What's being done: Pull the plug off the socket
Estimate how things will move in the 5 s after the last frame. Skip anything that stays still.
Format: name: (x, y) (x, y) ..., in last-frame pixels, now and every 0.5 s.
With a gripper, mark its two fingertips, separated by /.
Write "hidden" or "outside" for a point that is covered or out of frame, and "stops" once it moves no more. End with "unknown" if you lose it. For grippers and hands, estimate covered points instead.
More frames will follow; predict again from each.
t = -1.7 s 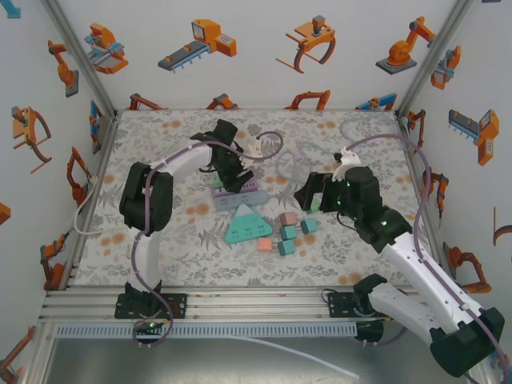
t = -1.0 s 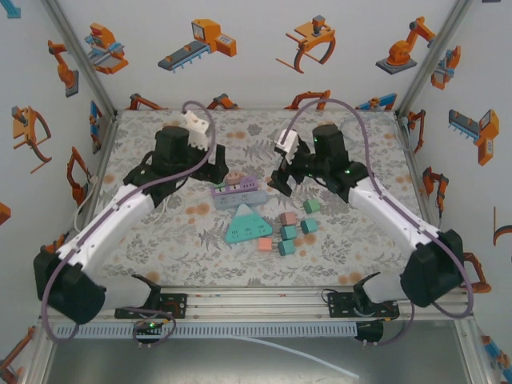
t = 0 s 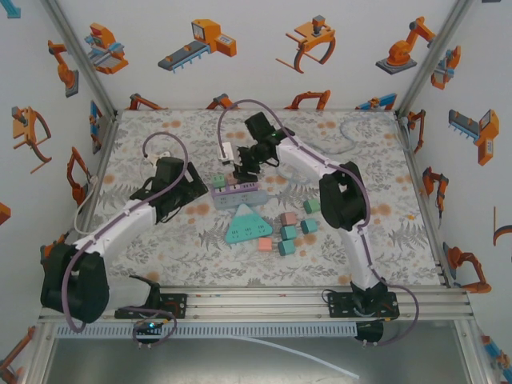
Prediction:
pink cube plug: (233, 178) (233, 178) (233, 178) (234, 178) (235, 178) (237, 178) (237, 170) (255, 151) (288, 178) (292, 192) (289, 199)
robot's left gripper: (179, 187)/(198, 176) (192, 180)/(205, 174) (197, 179)/(208, 174) (198, 178)/(209, 174) (199, 178)/(210, 174) (201, 177)/(212, 173) (200, 178)/(212, 173) (198, 179)/(213, 175) (224, 175)/(238, 182) (241, 196)/(251, 211) (241, 195)/(252, 210)
robot's right gripper: (230, 180)/(227, 166) (226, 179)/(224, 171) (225, 179)/(224, 172) (224, 177)/(223, 170) (227, 177)/(227, 169) (229, 176)/(229, 168) (230, 166)/(230, 158) (245, 136)/(250, 130) (302, 164)/(307, 168) (293, 185)/(298, 189) (294, 186)/(299, 190)

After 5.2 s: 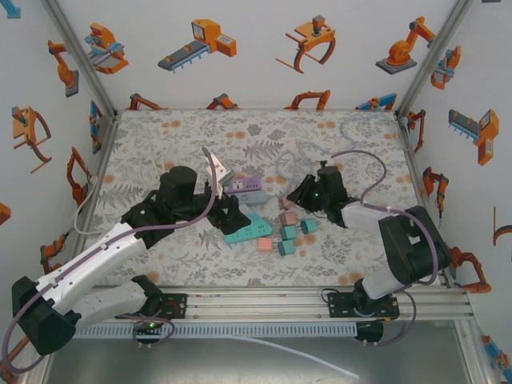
green cube plug: (222, 180) (222, 180) (222, 180) (222, 180) (222, 180) (222, 180) (222, 180) (222, 177) (224, 167) (231, 151) (275, 154)
robot's left gripper: (239, 194)/(252, 208) (235, 191)/(249, 204) (210, 184)/(229, 191) (179, 178)/(197, 173) (186, 182)/(198, 175) (194, 180)/(206, 173) (200, 181)/(211, 175) (202, 177)/(213, 173) (203, 177)/(213, 172) (201, 169)/(212, 166) (217, 158)/(231, 164)
robot's right gripper: (295, 187)/(301, 190) (301, 186)/(311, 191) (298, 157)/(309, 155) (248, 164)/(255, 146) (223, 179)/(221, 160) (215, 184)/(214, 170) (214, 182)/(214, 174) (214, 181)/(214, 173) (211, 174)/(211, 166) (215, 154)/(218, 146) (277, 136)/(283, 136)

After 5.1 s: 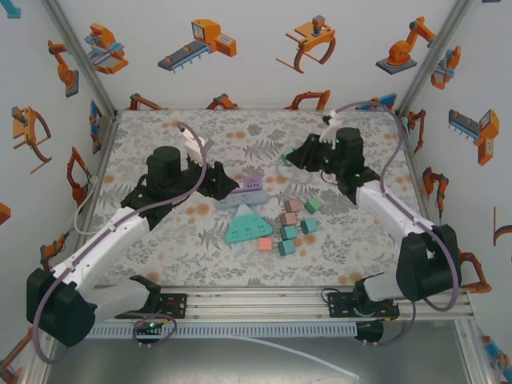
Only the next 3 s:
green cube plug: (289, 158) (321, 203) (318, 246) stops
robot's left gripper: (222, 163)/(236, 171) (246, 195)/(255, 222) (248, 204)/(256, 237) (240, 202)/(252, 232) (198, 185)/(225, 202) (136, 199)/(165, 195) (138, 183)/(165, 179)
robot's right gripper: (292, 143)/(298, 144) (332, 192)/(337, 197) (324, 233)/(329, 238) (318, 231)/(326, 240) (342, 194)/(362, 205) (354, 183)/(380, 190) (352, 180)/(379, 186)

